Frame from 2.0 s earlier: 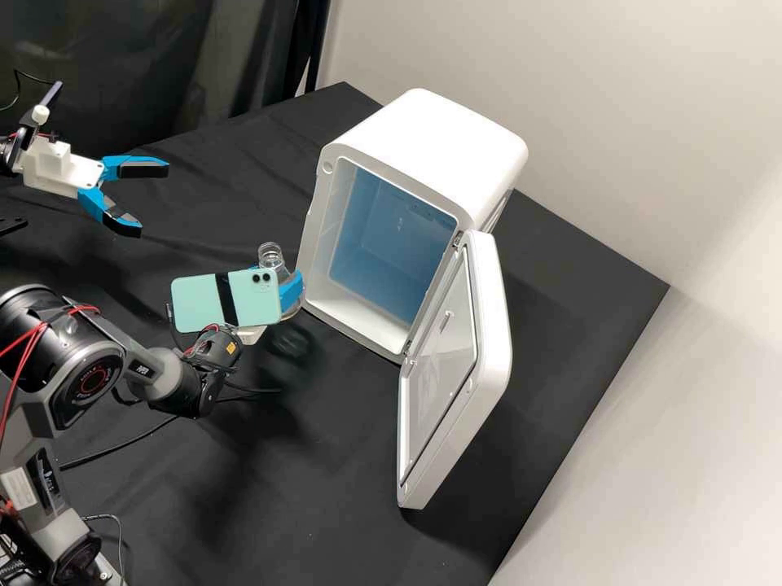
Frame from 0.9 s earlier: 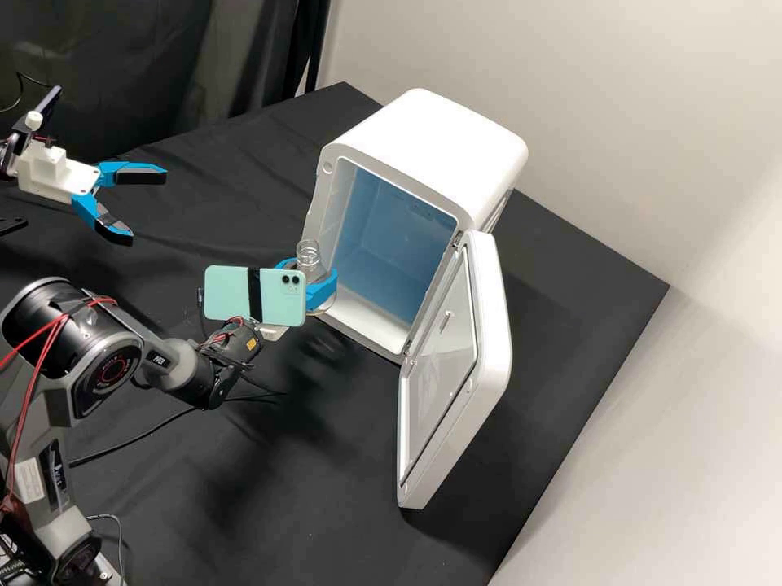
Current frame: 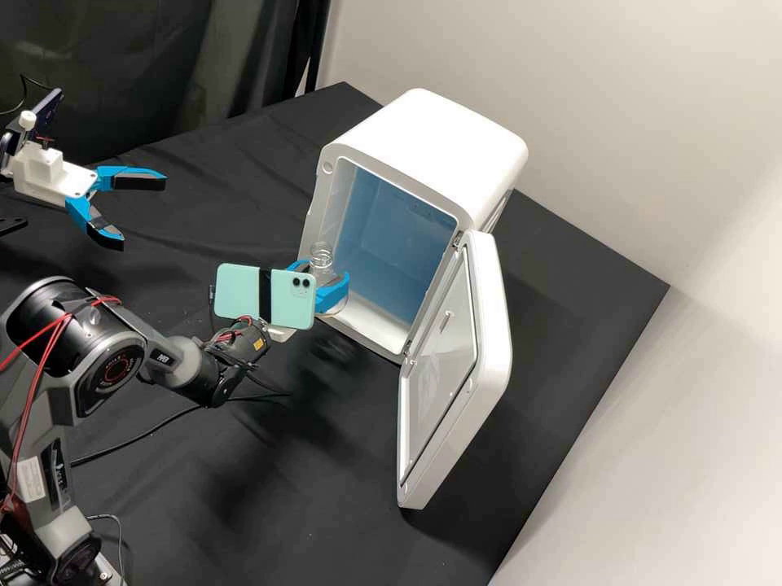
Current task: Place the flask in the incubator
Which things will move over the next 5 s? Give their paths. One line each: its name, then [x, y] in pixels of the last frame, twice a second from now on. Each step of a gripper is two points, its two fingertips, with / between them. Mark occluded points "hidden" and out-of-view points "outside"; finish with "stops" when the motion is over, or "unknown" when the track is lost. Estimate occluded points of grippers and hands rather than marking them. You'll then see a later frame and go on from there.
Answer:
clear glass flask: [324, 284] [333, 318] [348, 328] [364, 319] [373, 319] [374, 312] [376, 303] [383, 293] [394, 284] [402, 266] [402, 260]
robot's right gripper: [332, 298] [341, 332] [356, 342] [374, 332] [383, 331] [383, 323] [384, 315] [396, 302] [411, 291] [416, 275] [413, 271]

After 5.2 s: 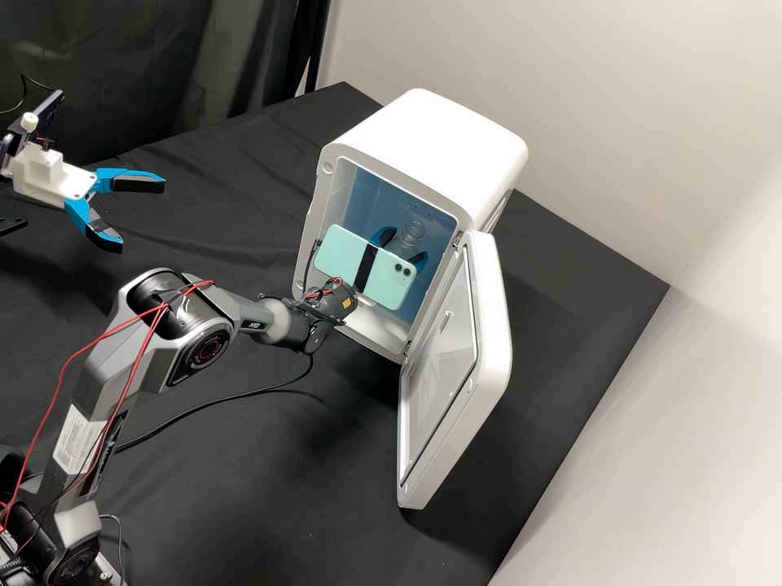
clear glass flask: [401, 258] [399, 257] [391, 255] [381, 263] [379, 265] [384, 269] [389, 271] stops
robot's right gripper: [413, 269] [412, 273] [403, 267] [390, 280] [388, 279] [395, 283] [399, 285] stops

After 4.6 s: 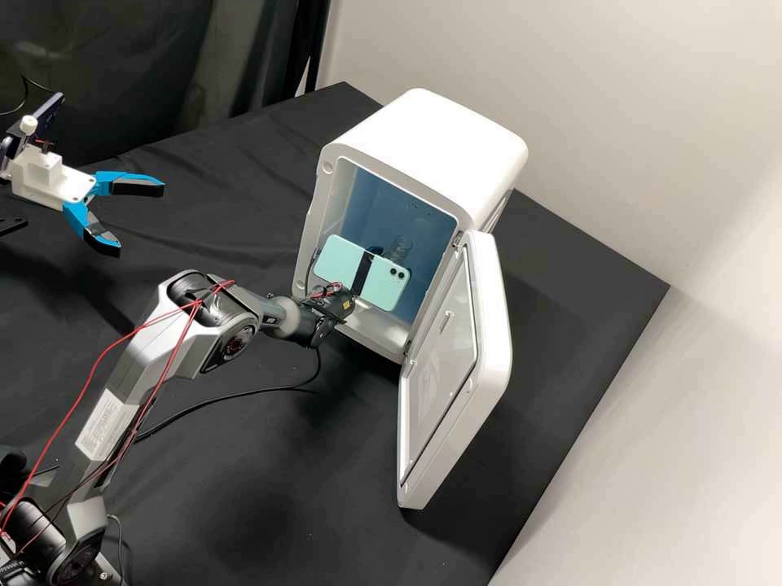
robot's right gripper: [399, 286] [401, 290] [400, 291] [400, 298] [397, 304] stops

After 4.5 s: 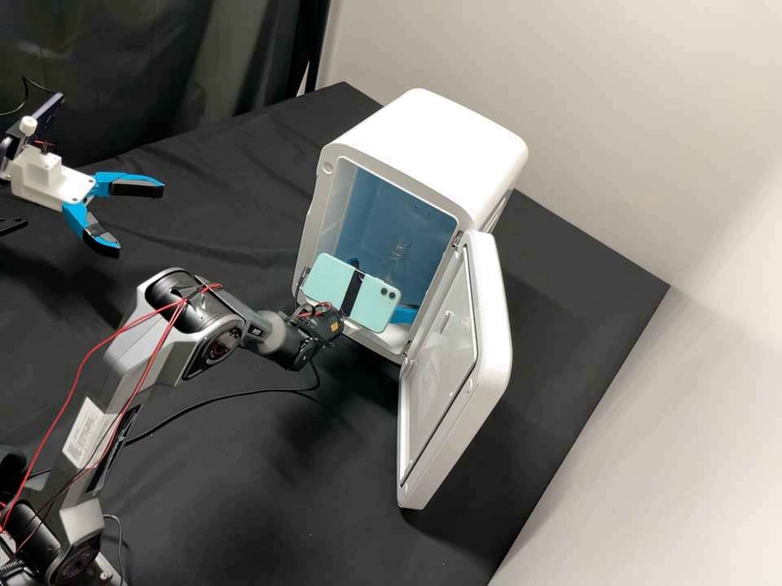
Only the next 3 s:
robot's left gripper: [114, 243]/[153, 187] [114, 243]/[153, 187] [113, 244]/[153, 188] [113, 243]/[153, 188] [113, 243]/[153, 188] [104, 245]/[150, 189] [88, 232]/[141, 181]
robot's right gripper: [392, 308] [394, 307] [390, 304] [371, 286] [354, 287] [338, 293] [329, 297]

